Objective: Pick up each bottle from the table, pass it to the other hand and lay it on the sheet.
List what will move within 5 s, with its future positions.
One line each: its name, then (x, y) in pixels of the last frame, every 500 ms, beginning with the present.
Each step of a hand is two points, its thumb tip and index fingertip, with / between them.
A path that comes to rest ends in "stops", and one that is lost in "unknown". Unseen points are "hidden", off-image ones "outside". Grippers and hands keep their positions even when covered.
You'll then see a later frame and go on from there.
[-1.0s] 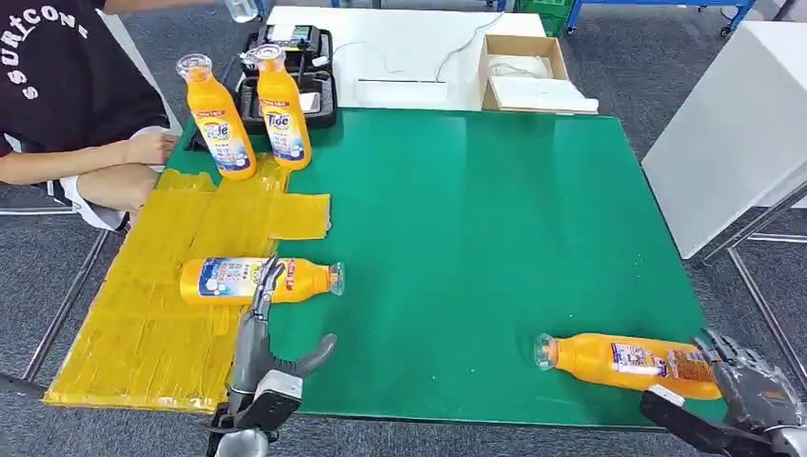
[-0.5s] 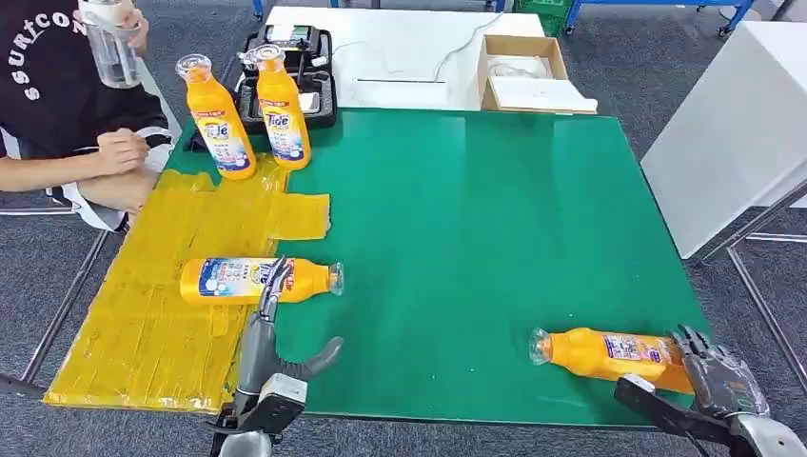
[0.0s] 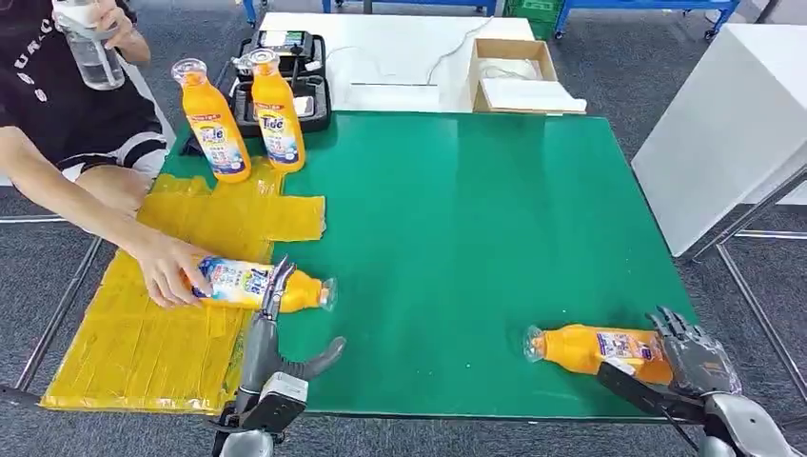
orange detergent bottle: (608, 352) (604, 346) (599, 340) (595, 335) (560, 294) (525, 252) (481, 239) (431, 243) (366, 272) (343, 287) (338, 291)
orange detergent bottle: (255, 285) (221, 233) (187, 181) (154, 129) stops
clear water bottle: (91, 43) (80, 39) (69, 35) (58, 30) (59, 31) (60, 31) (64, 27) (69, 18) (141, 13) (249, 8) (273, 9)
left robot hand: (342, 340)/(289, 259) (344, 341)/(292, 260) (346, 342)/(295, 260) (348, 343)/(298, 261) (363, 337)/(317, 246) (377, 331)/(335, 231) (385, 329)/(346, 224) (389, 330)/(352, 224) (385, 326)/(344, 218) (378, 321)/(339, 213) (375, 322)/(350, 243)
right robot hand: (638, 371)/(652, 316) (633, 368)/(646, 318) (629, 365)/(640, 320) (624, 362)/(634, 322) (562, 327)/(589, 295) (499, 291)/(543, 267) (448, 282)/(498, 258) (405, 290)/(454, 261) (360, 318)/(398, 273) (348, 326)/(374, 273) (346, 328)/(370, 275)
human hand on the left: (212, 258)/(208, 294) (194, 227)/(201, 260) (177, 196)/(194, 225) (159, 165)/(187, 191) (156, 165)/(169, 194) (154, 164)/(152, 197) (151, 165)/(146, 195) stops
human hand on the right: (59, 18)/(96, 15) (49, 14)/(84, 14) (38, 11)/(73, 13) (28, 8)/(62, 11) (29, 8)/(61, 12) (31, 8)/(61, 12) outside outside outside outside (252, 10)/(262, 3)

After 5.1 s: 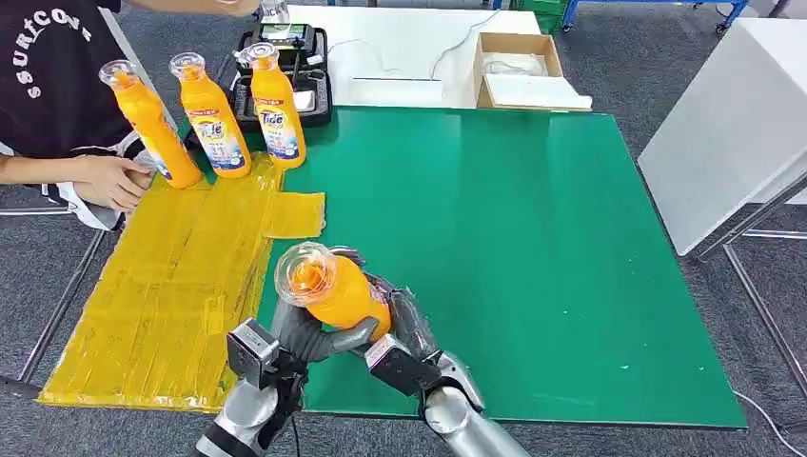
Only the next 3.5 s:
orange detergent bottle: (338, 292) (304, 289) (269, 287) (220, 282) (190, 271) (206, 277) (231, 287) (256, 297)
left robot hand: (375, 322)/(353, 251) (336, 317)/(328, 252) (298, 312)/(303, 253) (255, 302)/(264, 252) (229, 289)/(238, 245) (258, 301)/(256, 249) (299, 320)/(284, 256) (340, 338)/(311, 263)
right robot hand: (345, 328)/(369, 275) (374, 329)/(409, 255) (402, 329)/(449, 234) (426, 328)/(480, 224) (439, 319)/(505, 213) (461, 320)/(507, 217) (486, 323)/(504, 225) (511, 327)/(501, 234)
human hand on the right: (252, 10)/(262, 3) outside outside (187, 61)/(206, 62) outside outside outside outside

